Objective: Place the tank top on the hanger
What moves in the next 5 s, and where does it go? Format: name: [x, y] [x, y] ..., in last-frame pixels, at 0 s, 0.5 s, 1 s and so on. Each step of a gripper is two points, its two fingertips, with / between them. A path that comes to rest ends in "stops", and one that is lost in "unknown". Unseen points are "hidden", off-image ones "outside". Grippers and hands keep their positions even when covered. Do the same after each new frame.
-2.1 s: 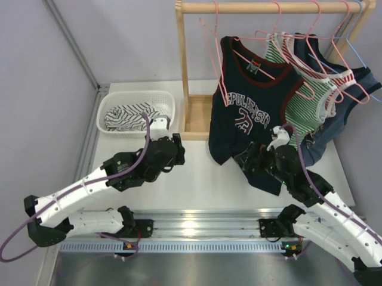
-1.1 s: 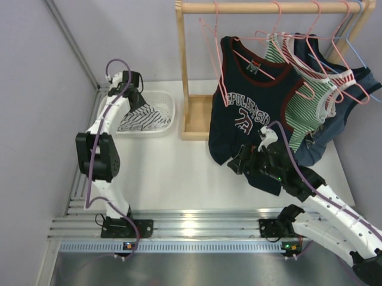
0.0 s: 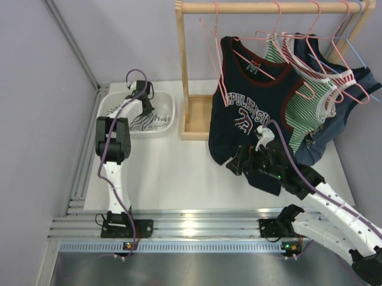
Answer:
black-and-white striped tank top: [137, 119] [142, 111] [144, 103] [160, 123] [175, 144] [185, 158] stops
robot's left gripper: [146, 113]/[146, 113] [142, 86]/[142, 86] [145, 74]/[145, 74] [145, 63]/[145, 63] [178, 132]/[178, 132] [164, 161]/[164, 161] [158, 164]/[168, 161] [165, 178]/[173, 177] [171, 181]/[180, 182] [176, 180]/[181, 181] [185, 160]/[185, 160]
robot's right gripper: [227, 165]/[244, 163] [226, 165]/[244, 163] [226, 164]/[244, 162] [225, 158]/[243, 156] [223, 157]/[241, 154] [203, 181]/[219, 179] [192, 178]/[205, 178] [190, 180]/[196, 180] [192, 180]/[194, 180] [192, 180]/[194, 180] [201, 172]/[201, 172]

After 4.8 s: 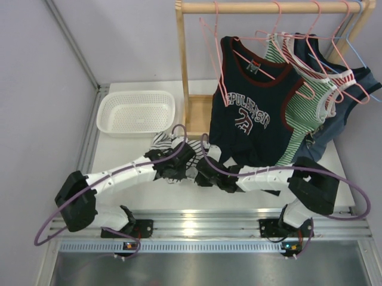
black-and-white striped tank top: [181, 155] [190, 149] [201, 130] [203, 151] [203, 162] [204, 162] [206, 164] stops
robot's left gripper: [180, 175]/[180, 175] [178, 133]/[178, 133] [164, 90]/[164, 90] [169, 131]/[169, 131] [175, 173]/[175, 173] [177, 174]/[181, 174] [172, 178]/[178, 177] [173, 165]/[180, 164] stops
robot's right gripper: [196, 179]/[196, 179] [215, 148]/[215, 148] [244, 86]/[244, 86] [229, 126]/[229, 126] [225, 172]/[225, 172] [215, 175]/[221, 173] [216, 165]/[225, 161] [227, 77]/[242, 74] [218, 56]/[233, 51] [213, 62]/[223, 59] [212, 63]/[219, 61]

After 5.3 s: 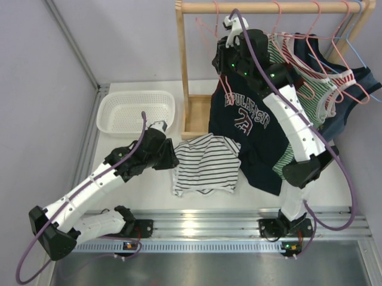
pink wire hanger: [217, 55] [218, 54] [223, 52] [225, 77] [225, 123] [229, 165] [240, 189] [237, 201] [231, 202] [224, 201] [218, 201]
robot's left gripper: [171, 163]/[178, 162] [172, 163]/[179, 162] [172, 163]/[179, 162] [172, 162]/[179, 162] [170, 171]/[180, 170] [171, 188]/[181, 189] [170, 191]/[180, 192] [165, 189]/[173, 189] stops
robot's right gripper: [212, 63]/[217, 61] [215, 62]/[217, 61] [219, 56]/[219, 56] [229, 51]/[229, 51] [235, 99]/[235, 99] [232, 174]/[232, 174] [243, 193]/[243, 193] [241, 209]/[241, 209] [233, 203]/[233, 203] [227, 206]/[227, 206] [219, 206]/[219, 206]

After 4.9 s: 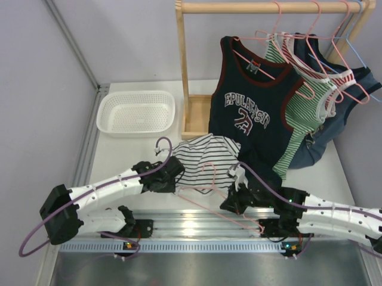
pink wire hanger: [218, 201] [217, 201] [217, 200] [214, 198] [210, 197] [206, 195] [198, 191] [191, 188] stops
robot's left gripper: [164, 188]/[172, 188] [166, 186]/[174, 186] [170, 186]/[178, 188] [171, 185]/[179, 186] [174, 184]/[178, 184] [176, 184]/[176, 184] [177, 180]/[177, 180] [176, 176]/[183, 177] [180, 172]/[189, 174] [183, 166]/[191, 168] [187, 168]/[188, 168]
robot's right gripper: [220, 206]/[220, 206] [218, 202]/[218, 202] [217, 202]/[217, 202] [215, 201]/[215, 201] [211, 200]/[211, 200] [210, 200]/[210, 200] [196, 194]/[196, 194] [191, 190]/[191, 190] stops

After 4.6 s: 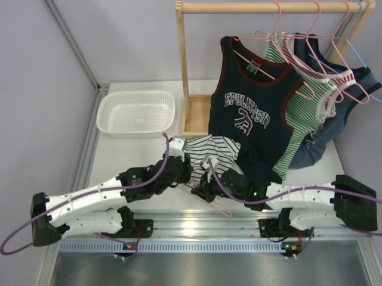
pink wire hanger: [190, 188] [190, 188] [190, 188] [190, 188] [190, 188] [189, 188] [188, 188] [186, 184] [184, 175] [184, 172] [183, 170]
robot's left gripper: [184, 166]/[192, 168] [187, 168]/[188, 168] [187, 168]/[188, 168] [187, 168]/[188, 168] [187, 168]/[187, 168] [185, 168]/[186, 168] [185, 168]/[186, 169] [181, 164]/[182, 164] [179, 154]/[179, 154] [177, 151]/[178, 151] [174, 151]/[175, 151]
robot's right gripper: [191, 190]/[191, 190] [191, 192]/[191, 192] [198, 187]/[211, 177] [226, 197]/[233, 196] [221, 200]/[228, 198] [214, 199]/[221, 197] [215, 197]/[219, 196] [221, 193]/[221, 193] [229, 193]/[230, 193] [230, 192]/[230, 192] [230, 186]/[230, 186]

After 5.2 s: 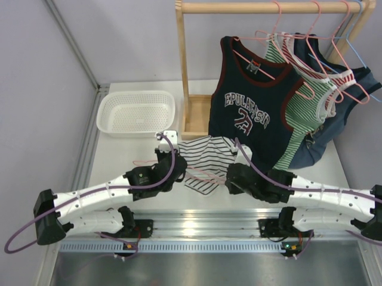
black-and-white striped tank top: [205, 163] [203, 163] [203, 163] [205, 164] [205, 164] [205, 164] [204, 164] [204, 164] [204, 164] [202, 158] [204, 140]
pink wire hanger: [182, 169] [190, 167] [197, 162] [200, 161] [201, 160] [202, 160] [203, 159] [205, 156] [208, 148] [212, 135] [217, 111]
robot's left gripper: [175, 151]/[175, 151] [181, 149]/[182, 149] [188, 141]/[188, 141] [194, 140]/[194, 140] [193, 140]/[194, 140] [195, 139]/[195, 139] [197, 136]/[197, 136] [194, 132]/[202, 133] [191, 123]/[209, 126] [187, 106]/[208, 109] [167, 105]/[186, 105]
robot's right gripper: [227, 182]/[227, 182] [218, 175]/[218, 175] [217, 169]/[217, 169] [219, 163]/[229, 160] [207, 162]/[217, 153] [202, 163]/[209, 153] [204, 159]/[206, 155] [205, 155]/[205, 155] [209, 147]/[209, 147] [214, 140]/[214, 140] [231, 94]/[231, 94]

